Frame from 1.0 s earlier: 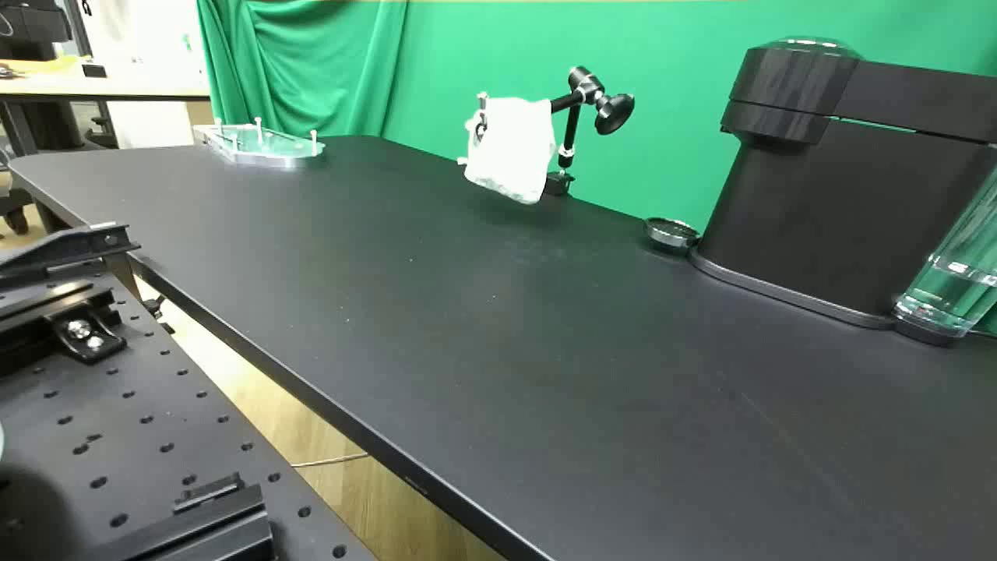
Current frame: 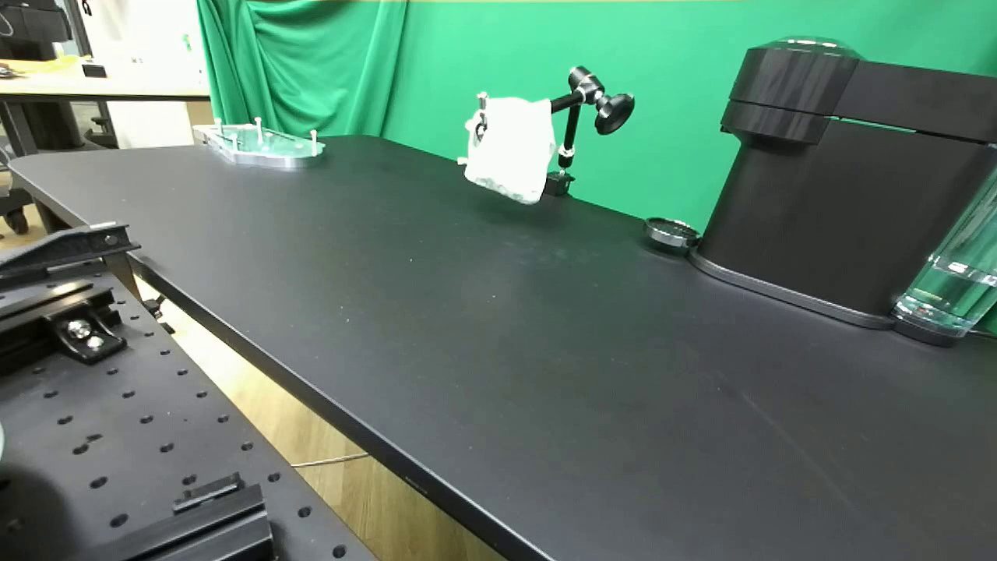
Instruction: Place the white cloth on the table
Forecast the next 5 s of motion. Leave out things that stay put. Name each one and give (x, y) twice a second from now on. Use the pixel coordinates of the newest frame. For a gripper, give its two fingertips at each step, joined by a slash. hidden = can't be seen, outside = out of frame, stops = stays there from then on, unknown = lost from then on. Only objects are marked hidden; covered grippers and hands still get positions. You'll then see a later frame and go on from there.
white cloth: (509, 148) (509, 148) (509, 148) (509, 148) (509, 148) (509, 148) (509, 148) (507, 148) (502, 148) (498, 148) (480, 150)
black two-finger gripper: outside outside outside outside outside (513, 11)/(584, 14) (502, 61)/(560, 69) (494, 82)/(541, 91) (490, 89)/(521, 94) (486, 95)/(501, 98) (456, 104)/(464, 105)

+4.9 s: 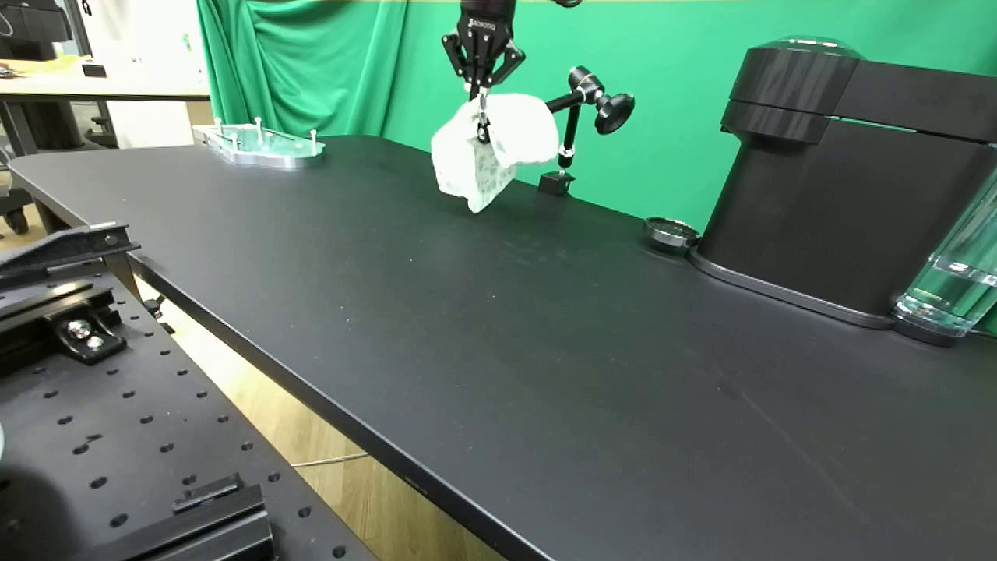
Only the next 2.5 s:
white cloth: (489, 148) (455, 157) (418, 196) stops
black two-finger gripper: (472, 100)/(480, 101) (414, 116)/(422, 118) (361, 146)/(374, 150) (357, 145)/(401, 151) (347, 140)/(413, 149) (335, 132)/(403, 143)

